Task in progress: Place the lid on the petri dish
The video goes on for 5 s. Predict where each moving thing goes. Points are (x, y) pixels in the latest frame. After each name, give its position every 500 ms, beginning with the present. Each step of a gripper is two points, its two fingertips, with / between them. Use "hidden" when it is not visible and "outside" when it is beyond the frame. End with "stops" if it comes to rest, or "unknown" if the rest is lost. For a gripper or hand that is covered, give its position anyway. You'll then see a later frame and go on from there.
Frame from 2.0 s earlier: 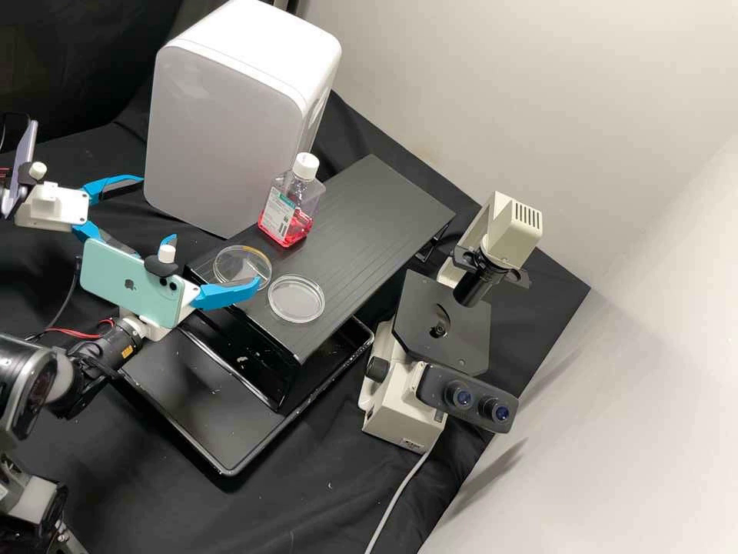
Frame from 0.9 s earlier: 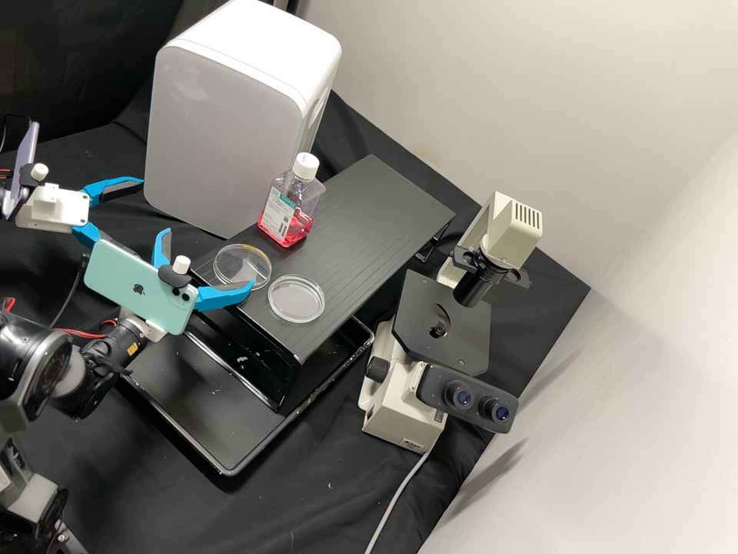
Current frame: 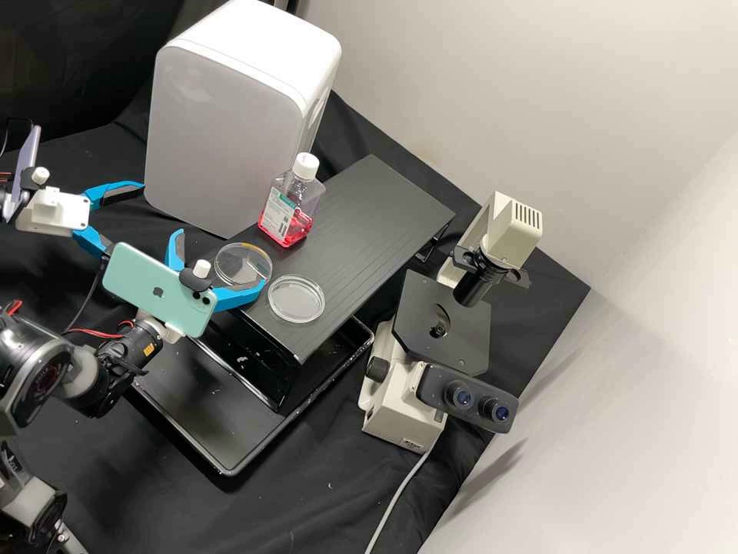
robot's right gripper: (259, 292)/(182, 240) (272, 299)/(199, 245) (276, 296)/(204, 242) (264, 282)/(216, 246) (264, 282)/(216, 246) (265, 283)/(218, 246) (276, 296)/(205, 243) (274, 293)/(203, 240) (274, 293)/(202, 240) (269, 290)/(196, 238) (260, 280)/(211, 246)

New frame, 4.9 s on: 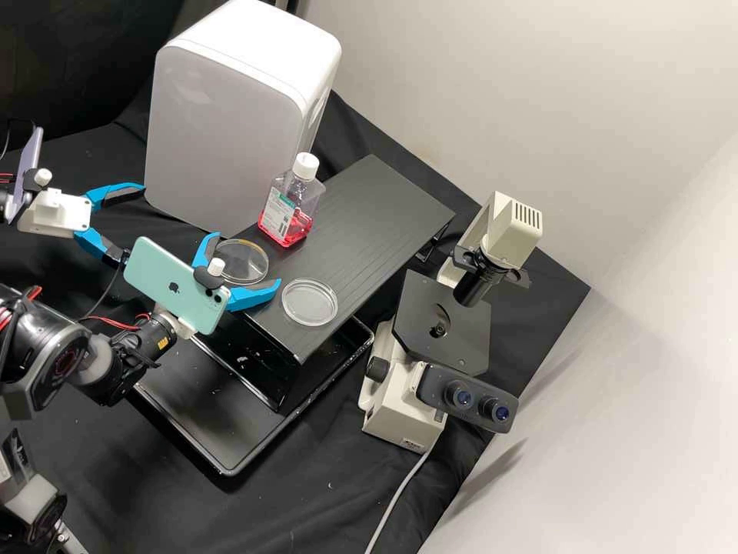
clear petri dish lid: (241, 262) (238, 263) (235, 264) (235, 264) (235, 264) (235, 264) (239, 265) (239, 265) (242, 272) (264, 283) (293, 296)
robot's right gripper: (274, 293)/(203, 240) (274, 293)/(202, 240) (269, 290)/(196, 238) (259, 280)/(211, 246) (260, 280)/(211, 246) (260, 280)/(211, 246) (275, 289)/(227, 250) (317, 317)/(276, 272) (327, 316)/(287, 270) (328, 310)/(287, 267) (337, 325)/(297, 281)

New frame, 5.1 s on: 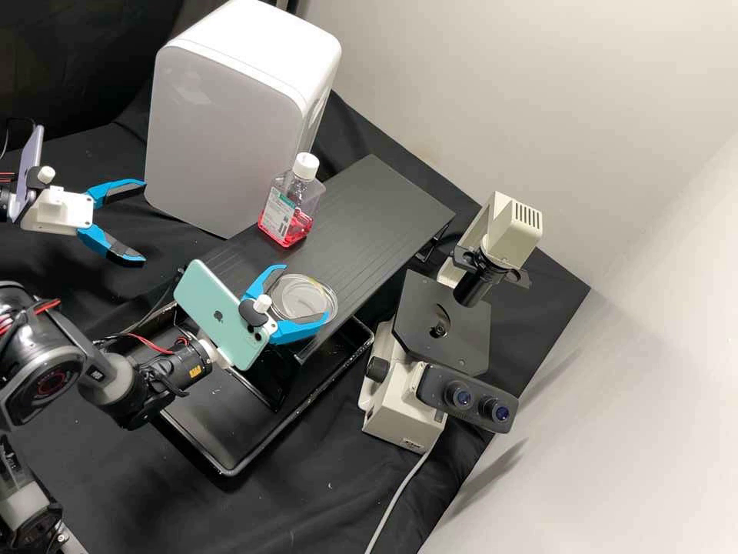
robot's right gripper: (321, 318)/(280, 273) (328, 314)/(289, 270) (328, 311)/(287, 269) (337, 325)/(297, 281) (328, 322)/(288, 278) (325, 323)/(285, 279) (330, 321)/(291, 277) (324, 322)/(285, 277) (327, 339)/(267, 272) (324, 333)/(261, 269) (323, 334)/(260, 270)

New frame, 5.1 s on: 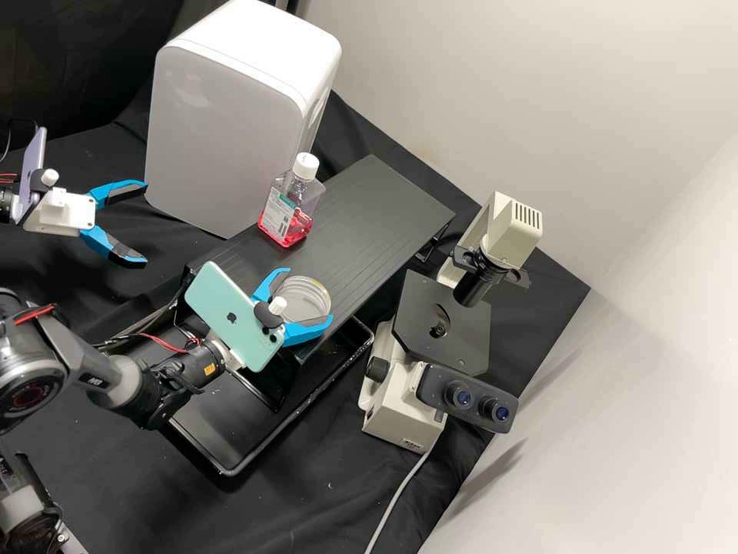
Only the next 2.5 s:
robot's right gripper: (323, 322)/(283, 278) (327, 339)/(266, 272) (324, 333)/(261, 268) (315, 323)/(273, 281) (317, 328)/(275, 285) (319, 331)/(279, 287)

